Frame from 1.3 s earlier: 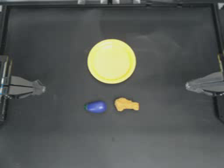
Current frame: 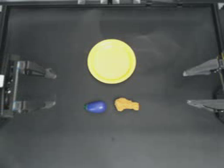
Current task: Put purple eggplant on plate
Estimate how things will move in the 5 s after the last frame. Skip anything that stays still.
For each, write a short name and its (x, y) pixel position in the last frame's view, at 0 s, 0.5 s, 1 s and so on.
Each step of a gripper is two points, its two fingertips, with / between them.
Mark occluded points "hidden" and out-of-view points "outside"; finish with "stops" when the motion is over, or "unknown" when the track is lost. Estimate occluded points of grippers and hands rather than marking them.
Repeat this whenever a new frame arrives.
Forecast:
purple eggplant: (96, 107) (96, 107) (96, 107) (96, 107) (96, 107) (96, 107) (96, 105) (100, 93) (105, 77) (107, 70) (110, 65)
robot's left gripper: (55, 74)/(51, 103) (79, 78)/(77, 105) (91, 85)/(89, 110) (101, 92)/(98, 115) (104, 98)/(102, 120) (105, 101)/(102, 123) (105, 103)/(103, 121) (106, 96)/(104, 115) (111, 71)/(109, 90) (116, 56)/(114, 74) (117, 54)/(116, 72)

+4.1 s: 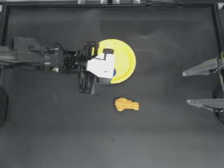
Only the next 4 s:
purple eggplant: (106, 74) (108, 69) (110, 64) (113, 59) (114, 61) (114, 60) stops
robot's left gripper: (113, 66)/(111, 85) (116, 55)/(114, 72) (118, 55)/(116, 72) (119, 55)/(117, 75) (120, 54)/(118, 75) (119, 43)/(118, 66) (115, 51)/(114, 76) (104, 57)/(104, 84) (92, 68)/(91, 96)

